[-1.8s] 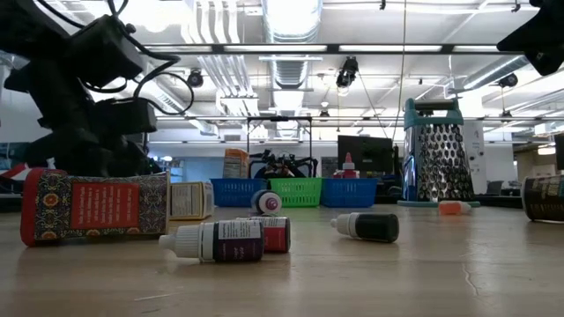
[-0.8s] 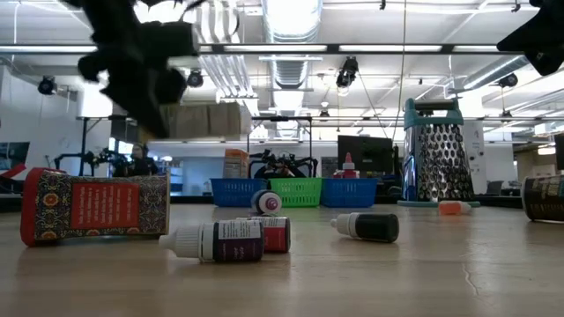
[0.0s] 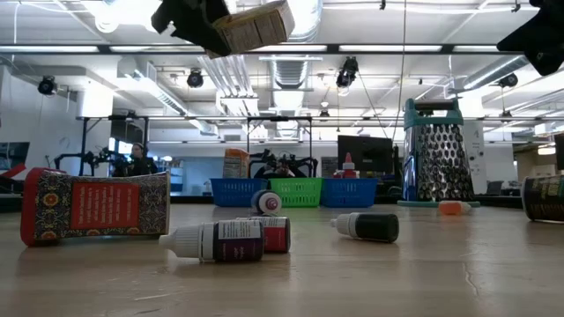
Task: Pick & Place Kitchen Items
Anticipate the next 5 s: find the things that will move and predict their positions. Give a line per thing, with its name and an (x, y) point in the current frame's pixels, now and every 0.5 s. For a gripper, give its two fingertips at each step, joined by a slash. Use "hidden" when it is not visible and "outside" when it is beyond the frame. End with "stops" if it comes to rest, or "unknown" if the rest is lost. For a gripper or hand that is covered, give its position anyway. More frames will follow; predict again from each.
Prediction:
yellow Pops cereal box: (249, 31) (267, 64) (284, 81) (218, 112) (203, 146) (202, 166) (203, 166) (205, 166) (209, 164) (212, 163) (215, 167)
robot's left gripper: (239, 37)/(229, 54) (261, 44)/(242, 77) (279, 54)/(254, 87) (228, 86)/(192, 104) (226, 124)/(185, 132) (226, 141)/(184, 147) (226, 141)/(185, 147) (227, 140)/(186, 147) (230, 137)/(190, 146) (233, 134)/(192, 142) (236, 134)/(190, 140)
robot's right gripper: (498, 49)/(498, 50) (487, 12)/(486, 12) (458, 32)/(458, 32) (434, 34)/(434, 34) (438, 32)/(438, 32) (460, 35)/(460, 35) (472, 41)/(472, 41) stops

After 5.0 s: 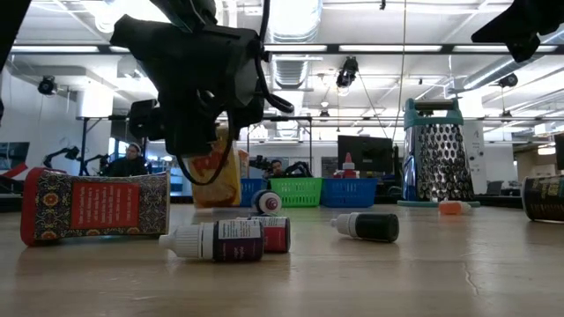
robot's left gripper: (236, 134)/(190, 140) (236, 134)/(191, 139) (239, 128)/(195, 131) (242, 122)/(198, 125) (241, 113)/(197, 117) (234, 98)/(191, 113) (231, 99)/(188, 122) (251, 34)/(241, 67) (249, 32)/(249, 54) (243, 32)/(250, 44) (244, 26)/(248, 7)

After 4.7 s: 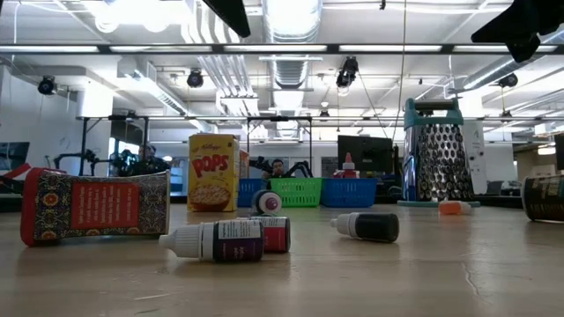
yellow Pops cereal box: (212, 173) (212, 173) (212, 173) (212, 173) (212, 173) (212, 173) (212, 173) (216, 170) (223, 165) (253, 137) (263, 120)
robot's left gripper: (243, 33)/(248, 34) (229, 40)/(231, 21) (211, 70)/(209, 58) (215, 91)/(211, 81) (209, 123)/(199, 118) (209, 140)/(200, 137) (209, 151)/(203, 150) (208, 151)/(205, 150) (213, 145)/(216, 143) (246, 116)/(257, 110) (246, 104)/(260, 98)

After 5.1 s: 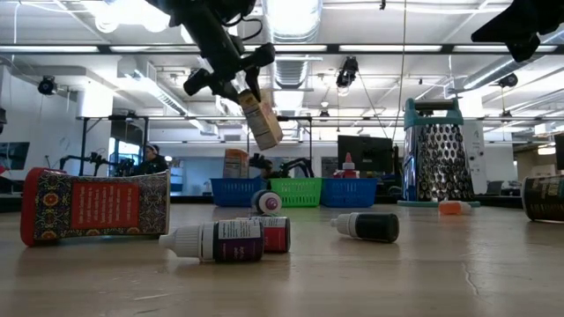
yellow Pops cereal box: (261, 119) (256, 128) (253, 145) (251, 157) (250, 163) (250, 168) (251, 173) stops
robot's left gripper: (244, 104)/(259, 99) (241, 112)/(255, 110) (240, 128)/(254, 127) (239, 142)/(253, 142) (238, 143)/(252, 143) (238, 146)/(254, 146) (242, 142)/(263, 142) (234, 104)/(251, 105) (182, 79)/(195, 83) (168, 86)/(186, 91) (138, 116)/(170, 122)

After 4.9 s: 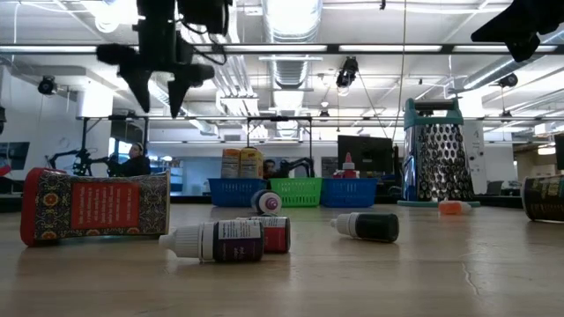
robot's left gripper: (146, 111)/(173, 117) (129, 143)/(177, 143) (109, 154)/(161, 156) (104, 176)/(156, 175) (106, 176)/(158, 175) (104, 184)/(156, 185) (95, 193)/(149, 196) (94, 201)/(147, 204) (96, 200)/(149, 202) (96, 200)/(149, 201) (103, 191)/(147, 194)

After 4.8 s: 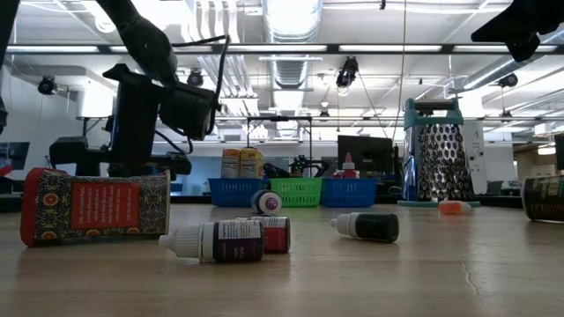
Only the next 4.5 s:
green Apple Jacks cereal box: hidden (126, 156) (160, 122) (193, 89) (183, 116) (192, 132) (193, 152) (192, 166) (191, 169) (191, 172)
robot's left gripper: (101, 200)/(145, 200) (103, 145)/(148, 146) (173, 80)/(159, 56) (190, 81)/(167, 94) (201, 94)/(166, 101) (214, 114)/(179, 117) (216, 135)/(180, 138) (212, 148)/(175, 150) (207, 156)/(169, 155) (210, 154)/(172, 155)

